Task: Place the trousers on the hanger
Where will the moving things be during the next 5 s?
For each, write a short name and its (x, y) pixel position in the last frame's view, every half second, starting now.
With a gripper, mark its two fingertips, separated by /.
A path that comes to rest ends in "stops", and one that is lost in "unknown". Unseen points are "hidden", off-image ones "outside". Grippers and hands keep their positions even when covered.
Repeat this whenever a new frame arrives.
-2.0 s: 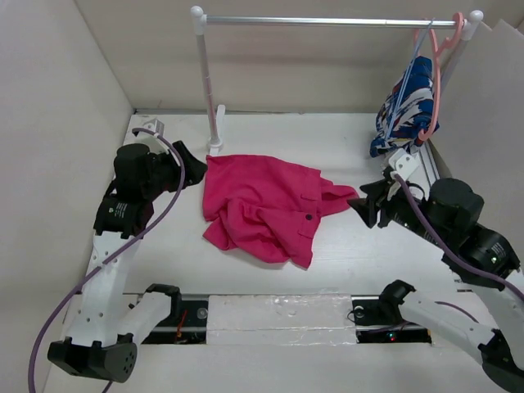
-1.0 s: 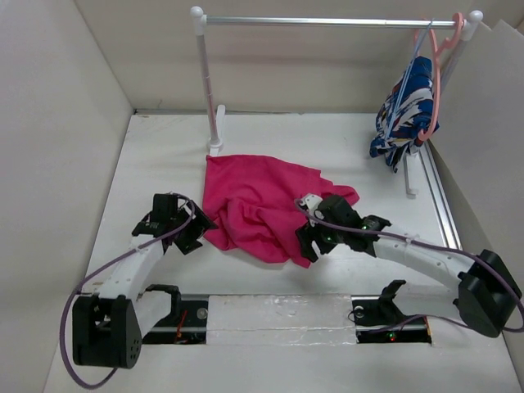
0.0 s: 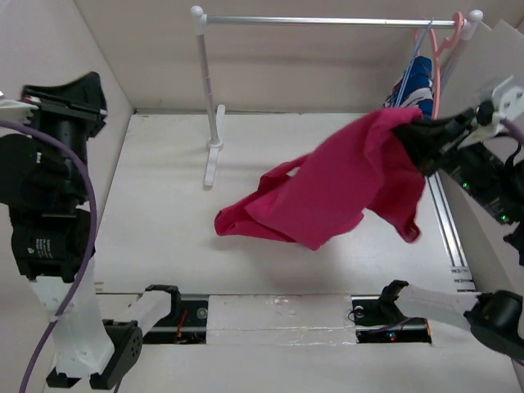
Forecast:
pink trousers: (340, 182) (328, 221) (331, 224) (323, 208) (274, 174) (232, 202) (236, 208) (236, 199) (231, 198) (227, 199) (235, 221)
robot's left gripper: (100, 74)/(104, 69) (204, 237)/(223, 223) (237, 250)/(262, 244) (254, 237)/(256, 236) (137, 87)/(145, 79) (153, 159)/(184, 146) (171, 223)/(192, 211) (187, 211)/(197, 201) (149, 152)/(151, 150) (144, 133)/(146, 132) (150, 161)/(157, 157)
robot's right gripper: (389, 117)/(389, 117) (381, 182)/(382, 182) (369, 170)/(369, 170) (360, 170)/(361, 170) (396, 121)/(396, 120) (339, 247)/(339, 247) (340, 224)/(341, 224) (344, 202)/(345, 201) (354, 186)/(354, 186) (356, 178)/(356, 178) (324, 288)/(324, 288)

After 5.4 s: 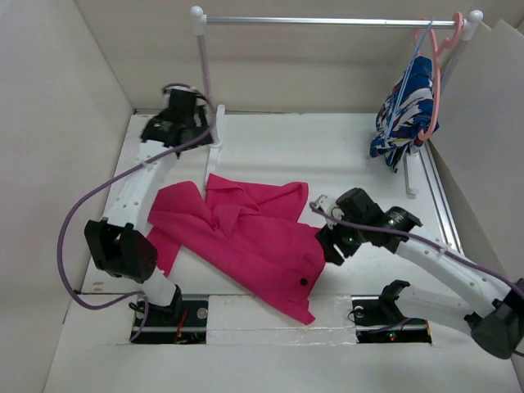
pink trousers: (242, 241) (238, 241) (242, 232) (248, 224) (231, 209) (270, 240) (282, 230) (282, 229) (282, 229) (281, 229) (286, 227)
robot's left gripper: (177, 146)/(203, 140) (209, 182)/(236, 180) (213, 189)/(217, 188) (211, 166)/(215, 165) (108, 164)/(112, 160) (140, 171)/(144, 168) (177, 157)/(205, 145) (146, 207)/(164, 188) (157, 194)/(158, 192) (124, 169)/(125, 167) (128, 175)/(129, 174)
robot's right gripper: (325, 260)/(337, 247) (313, 242)/(328, 234) (315, 233)/(328, 228) (330, 219)/(330, 219) (378, 201)/(378, 201) (392, 207)/(392, 207) (379, 178)/(401, 175) (322, 239)/(329, 231) (323, 237)/(335, 226) (382, 209)/(404, 212) (387, 210)/(391, 212)

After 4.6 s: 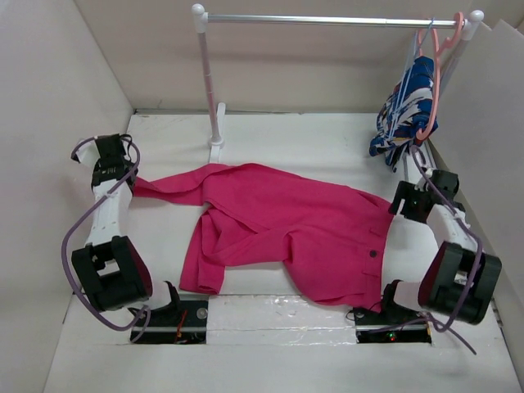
pink trousers: (281, 229) (288, 225) (302, 218) (305, 212) (297, 208) (297, 208) (297, 208) (297, 208) (296, 207) (294, 207) (291, 210)
robot's left gripper: (126, 174)/(127, 172) (128, 175)/(130, 173) (131, 175)/(132, 173) (133, 167)/(134, 165) (130, 145)/(131, 143) (175, 164)/(177, 162) (237, 277)/(261, 271) (223, 284)/(243, 276) (227, 240)/(229, 239) (123, 165)/(125, 163) (160, 214)/(169, 203)
robot's right gripper: (390, 210)/(410, 216) (390, 210)/(390, 210) (426, 166)/(439, 174) (372, 185)/(391, 185) (332, 197)/(349, 189) (296, 224)/(296, 224) (329, 211)/(338, 204) (330, 219)/(338, 210) (335, 224)/(344, 216) (339, 232)/(349, 225) (343, 230)/(344, 229)

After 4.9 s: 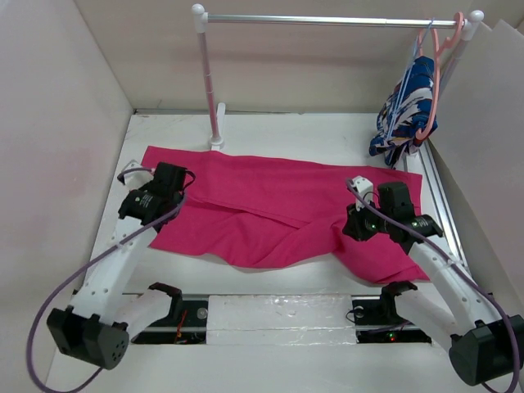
pink trousers: (291, 210) (291, 210) (291, 210) (287, 210) (276, 215) stops
robot's left gripper: (161, 211)/(171, 201) (147, 247)/(152, 229) (153, 241)/(154, 236) (125, 215)/(126, 213) (106, 209)/(107, 206) (122, 198)/(123, 196) (126, 200)/(127, 197) (126, 200)/(127, 197) (120, 205)/(121, 203) (89, 206)/(91, 203) (114, 193)/(138, 174)
robot's right gripper: (343, 230)/(345, 229) (339, 229)/(344, 224) (336, 226)/(341, 221) (335, 226)/(346, 217) (332, 234)/(345, 224) (313, 231)/(313, 231) (226, 251)/(224, 230) (206, 268)/(202, 251) (221, 259)/(221, 259) (227, 216)/(227, 216) (236, 190)/(243, 176)

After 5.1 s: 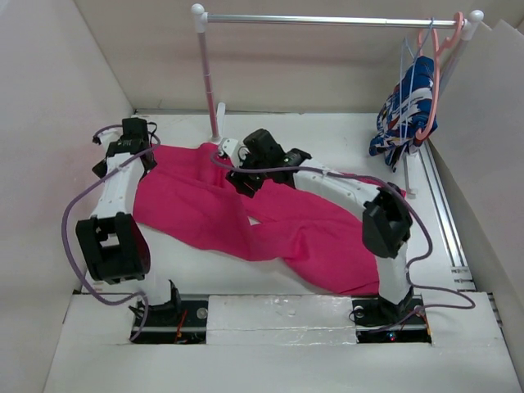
robot's left gripper: (116, 193)/(139, 173) (119, 221)/(125, 211) (129, 222)/(134, 213) (127, 213)/(128, 211) (97, 182)/(98, 180) (152, 203)/(153, 201) (174, 213)/(176, 213) (157, 204)/(160, 203) (149, 203)/(152, 201) (153, 206)/(155, 205) (134, 201)/(137, 200)
robot's right gripper: (237, 191)/(244, 177) (278, 232)/(280, 225) (289, 246)/(292, 238) (300, 237)/(307, 227) (336, 226)/(352, 218) (382, 216)/(401, 220) (383, 222)/(398, 229) (403, 202)/(404, 202) (424, 223)/(439, 233) (424, 259)/(434, 275) (421, 268)/(425, 278)

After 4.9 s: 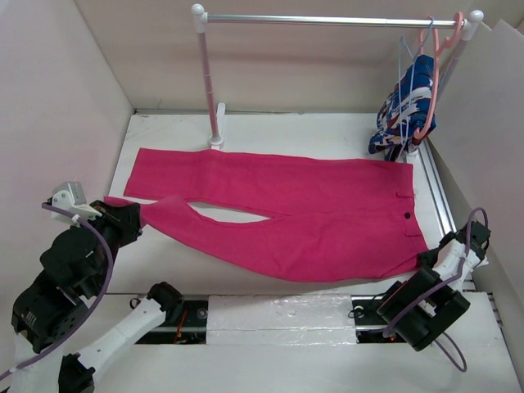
pink trousers: (281, 212) (280, 211) (279, 211) (279, 211) (280, 212) (283, 204) (275, 195) (274, 187) (278, 183) stops
robot's left gripper: (137, 203)/(139, 201) (130, 202)/(132, 200) (129, 203)/(131, 202) (131, 203)/(133, 202) (130, 207)/(132, 206) (146, 191)/(148, 190) (129, 195)/(131, 193) (138, 156)/(140, 155) (130, 140)/(152, 126) (134, 200)/(155, 182) (145, 210)/(158, 195)
robot's right gripper: (420, 267)/(424, 278) (424, 263)/(426, 267) (429, 257)/(437, 270) (428, 257)/(435, 267) (431, 257)/(431, 257) (450, 213)/(450, 213) (431, 191)/(431, 191) (418, 168)/(418, 168) (413, 147)/(426, 158) (416, 179)/(416, 180) (378, 196)/(387, 205)

